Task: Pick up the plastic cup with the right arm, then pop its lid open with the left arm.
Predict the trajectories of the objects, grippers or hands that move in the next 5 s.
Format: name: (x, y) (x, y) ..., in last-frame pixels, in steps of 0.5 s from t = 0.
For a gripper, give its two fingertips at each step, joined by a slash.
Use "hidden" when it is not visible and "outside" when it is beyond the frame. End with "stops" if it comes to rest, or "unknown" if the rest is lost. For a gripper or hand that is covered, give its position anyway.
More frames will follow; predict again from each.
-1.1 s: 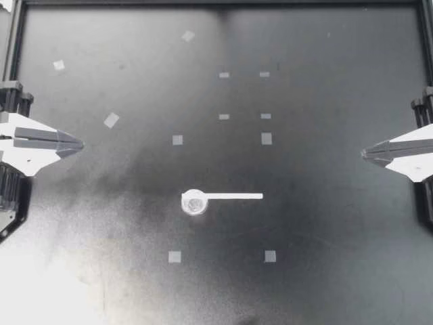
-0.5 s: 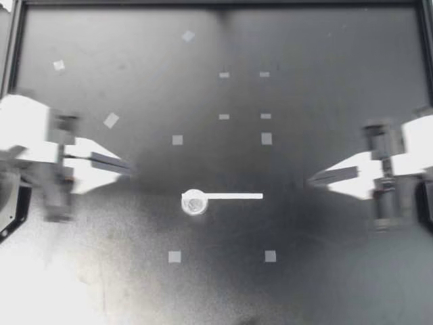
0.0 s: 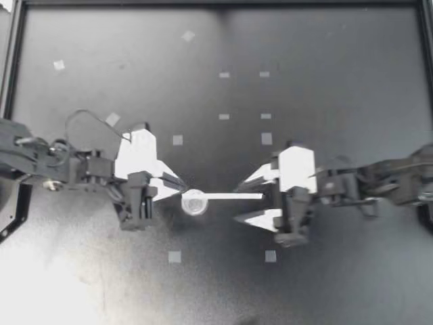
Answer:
translucent plastic cup: (195, 202) (195, 202) (195, 202) (195, 203) (196, 206) (196, 208) (193, 208) (202, 207) (223, 197) (218, 195) (211, 184)
clear round plastic lid: (194, 202) (194, 202) (194, 202) (193, 203) (190, 206) (188, 208) (185, 208) (196, 207) (220, 197) (217, 195) (211, 182)
robot's left gripper: (183, 185)/(183, 185) (186, 195)/(186, 195) (183, 197)/(183, 197) (182, 198)/(182, 198) (183, 198)/(183, 198) (182, 198)/(182, 198) (182, 198)/(182, 198) (181, 198)/(181, 198) (180, 182)/(180, 185) (191, 182)/(188, 187) (196, 192)/(191, 199)
robot's right gripper: (243, 212)/(244, 177) (219, 215)/(220, 181) (213, 216)/(215, 182) (212, 217)/(213, 183) (206, 216)/(208, 182) (204, 213)/(207, 182) (202, 211)/(203, 187) (204, 206)/(205, 192) (235, 197)/(234, 181) (224, 199)/(222, 183) (217, 185)/(216, 169)

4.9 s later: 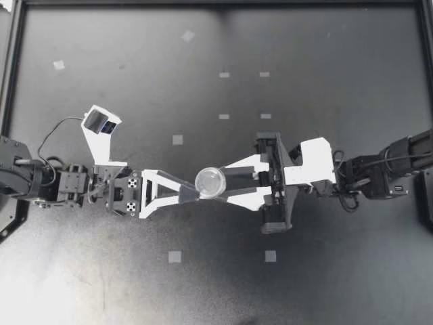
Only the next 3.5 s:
translucent plastic cup: (210, 183) (214, 185) (225, 192) (235, 198) (237, 201) (234, 202) stops
clear round plastic lid: (210, 182) (214, 183) (229, 239) (245, 295) (251, 317) stops
robot's left gripper: (196, 192)/(192, 198) (196, 193)/(191, 201) (195, 178)/(192, 207) (191, 164)/(188, 217) (190, 166)/(186, 219) (190, 169)/(186, 220) stops
robot's right gripper: (218, 185)/(218, 168) (218, 192)/(218, 177) (236, 217)/(234, 201) (244, 208)/(242, 191) (242, 205)/(240, 188) (239, 205)/(237, 188) stops

